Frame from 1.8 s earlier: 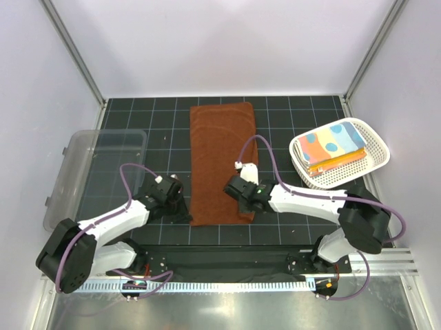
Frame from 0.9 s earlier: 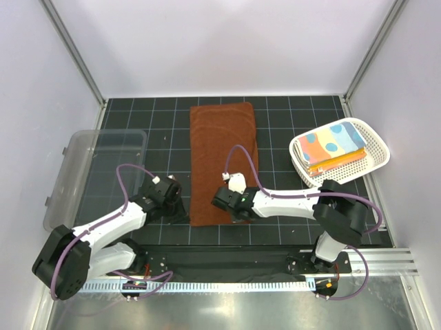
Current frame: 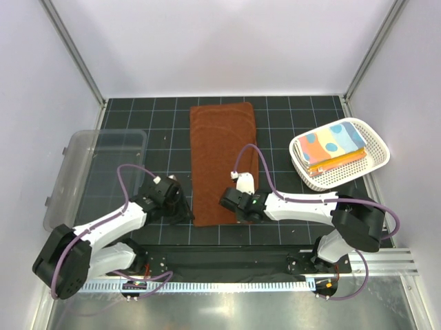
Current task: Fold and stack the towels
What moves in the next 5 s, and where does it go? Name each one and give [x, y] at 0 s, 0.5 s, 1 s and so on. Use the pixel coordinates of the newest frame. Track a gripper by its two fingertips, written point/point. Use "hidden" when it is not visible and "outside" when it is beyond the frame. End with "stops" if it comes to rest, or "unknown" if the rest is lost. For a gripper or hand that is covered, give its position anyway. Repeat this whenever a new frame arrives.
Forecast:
robot's left gripper: [187, 220]/[194, 217] [198, 217]/[198, 217] [191, 218]/[191, 218] [189, 221]/[189, 221] [184, 198]/[198, 194] [173, 105]/[184, 101] [184, 116]/[191, 113] [188, 110]/[193, 107] [192, 109]/[195, 106] [195, 108]/[195, 108] [192, 102]/[192, 102]
robot's right gripper: [242, 215]/[242, 215] [244, 215]/[244, 215] [264, 215]/[264, 215] [269, 225]/[269, 225] [257, 211]/[270, 214] [255, 95]/[266, 98] [257, 106]/[263, 110] [251, 103]/[256, 106] [246, 104]/[251, 107] [247, 106]/[247, 107] [249, 101]/[250, 102]

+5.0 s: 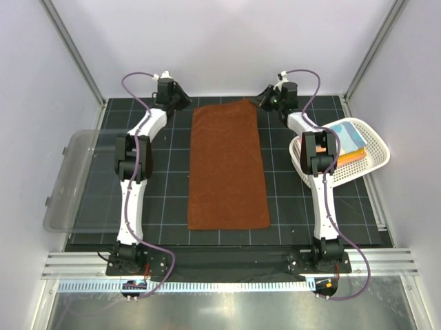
robot's left gripper: [192, 100]/[192, 100] [191, 110]/[195, 108] [193, 113]/[197, 111] [199, 112]/[199, 112] [208, 119]/[208, 119] [206, 124]/[211, 122] [207, 131]/[213, 127] [210, 126]/[213, 121] [210, 124]/[212, 119] [212, 126]/[214, 122] [211, 128]/[213, 124]
robot's right gripper: [249, 100]/[250, 100] [245, 104]/[246, 105] [244, 105]/[244, 105] [243, 105]/[243, 105] [244, 119]/[244, 120] stops

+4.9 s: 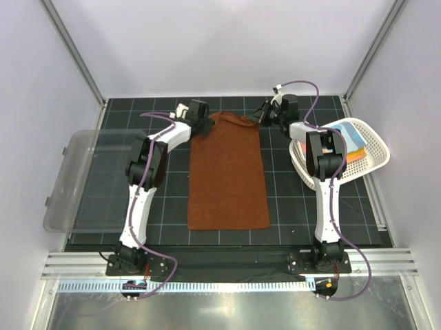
robot's left gripper: [211, 128]/[213, 123] [212, 128]/[214, 124] [212, 125]/[212, 125] [207, 116]/[208, 115] [206, 126]/[209, 121] [209, 126]/[211, 123] [209, 125]/[209, 125] [198, 124]/[198, 124] [202, 137]/[206, 133] [203, 144]/[211, 139] [207, 145]/[215, 140]
robot's right gripper: [247, 118]/[247, 118] [247, 118]/[247, 118] [248, 118]/[248, 118] [249, 119]/[249, 119] [249, 119]/[249, 119] [249, 119]/[249, 119] [249, 120]/[250, 120] [249, 122]/[249, 122] [243, 154]/[243, 154] [246, 143]/[246, 143] [250, 130]/[250, 131]

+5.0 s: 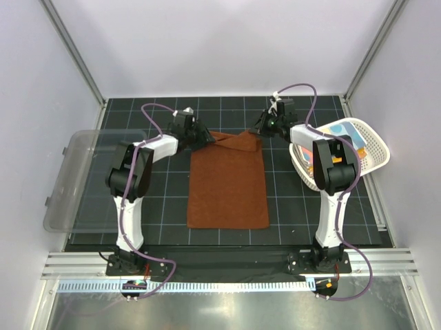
robot's left gripper: [207, 145]/[215, 140] [207, 147]/[216, 142] [207, 141]/[217, 136] [207, 144]/[215, 137] [207, 139]/[212, 130] [209, 146]/[212, 138] [208, 144]/[210, 137] [209, 144]/[210, 138] [210, 142]/[211, 138] [207, 138]/[207, 138] [196, 126]/[196, 126]
robot's right gripper: [250, 131]/[251, 131] [253, 129]/[253, 129] [256, 132]/[257, 132] [256, 132]/[256, 132] [256, 132]/[256, 132] [257, 132]/[257, 132] [256, 132]/[257, 132] [257, 132]/[257, 132] [257, 132]/[257, 132] [257, 132]/[257, 132] [262, 129]/[263, 129]

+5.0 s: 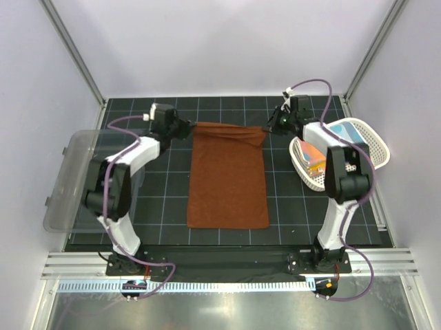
brown towel: [227, 177] [228, 190] [228, 193] [228, 195] stops
robot's left gripper: [195, 124]/[195, 124] [187, 163]/[187, 163] [184, 179]/[184, 179] [183, 197]/[183, 197] [185, 211]/[185, 211] [185, 219]/[185, 219] [188, 221]/[188, 221] stops
robot's right gripper: [263, 129]/[264, 129] [270, 164]/[270, 164] [262, 182]/[262, 182] [260, 203]/[261, 203] [262, 206]/[262, 206] [263, 207]/[265, 208] [265, 206]/[270, 208] [257, 208]/[265, 211] [251, 208]/[259, 210] [257, 219]/[262, 220] [265, 216]/[271, 219]

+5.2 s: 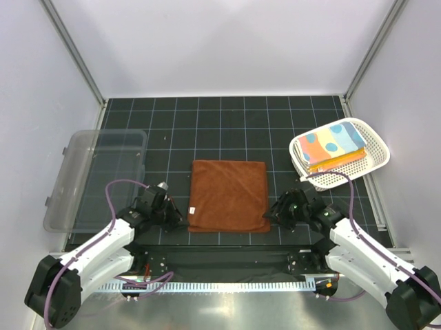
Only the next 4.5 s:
robot's left gripper: [189, 223]/[189, 223] [189, 222]/[189, 222] [189, 222]/[189, 222] [189, 222]/[189, 222] [194, 194]/[194, 194] [187, 211]/[187, 211] [187, 226]/[187, 226] [192, 226]/[192, 226] [190, 235]/[190, 235] [188, 233]/[195, 229]
robot's right gripper: [263, 215]/[269, 221] [260, 218]/[265, 224] [260, 221]/[264, 227] [259, 221]/[260, 222] [250, 184]/[250, 184] [266, 206]/[266, 206] [267, 223]/[267, 223] [270, 221]/[270, 221] [271, 229]/[271, 229] [272, 222]/[278, 225]

